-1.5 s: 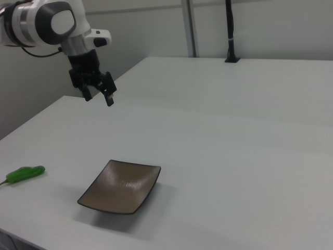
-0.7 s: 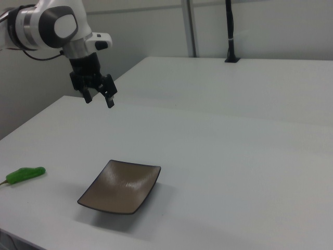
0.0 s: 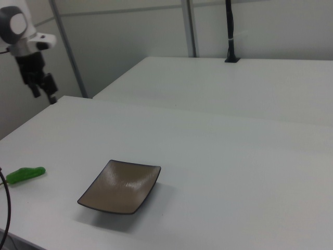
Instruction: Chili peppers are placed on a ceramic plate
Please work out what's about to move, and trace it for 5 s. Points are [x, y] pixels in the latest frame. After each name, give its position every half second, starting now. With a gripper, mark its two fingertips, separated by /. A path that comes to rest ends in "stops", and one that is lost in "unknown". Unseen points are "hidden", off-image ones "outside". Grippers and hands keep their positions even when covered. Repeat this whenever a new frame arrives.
green chili pepper: [24, 174] [24, 174] [24, 174] [24, 174] [24, 174] [23, 176] [23, 177] [22, 178] [23, 170] [36, 155] [54, 137]
gripper: [53, 103]/[39, 97] [17, 124]/[7, 116] [21, 143]/[13, 135] [24, 157]/[17, 150] [27, 170]/[21, 162] [30, 176]/[24, 168] [29, 176]/[26, 172] [29, 176]/[27, 173] [30, 171]/[27, 168] [39, 151]/[35, 148] [58, 132]/[54, 130]

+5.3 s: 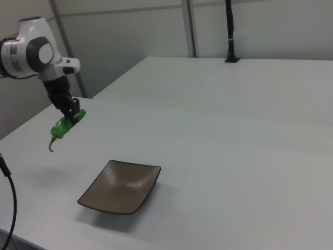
green chili pepper: [67, 125] [80, 137] [94, 150] [107, 161] [114, 170] [122, 180] [124, 185] [123, 188] stops
gripper: [75, 123]/[69, 120] [95, 123]/[88, 121] [114, 134]/[107, 132] [115, 161]/[108, 159] [125, 177]/[119, 175] [136, 180]/[130, 177] [133, 182]/[127, 178] [133, 186]/[127, 182] [134, 187]/[126, 182] [137, 189]/[122, 178] [137, 171]/[122, 161]

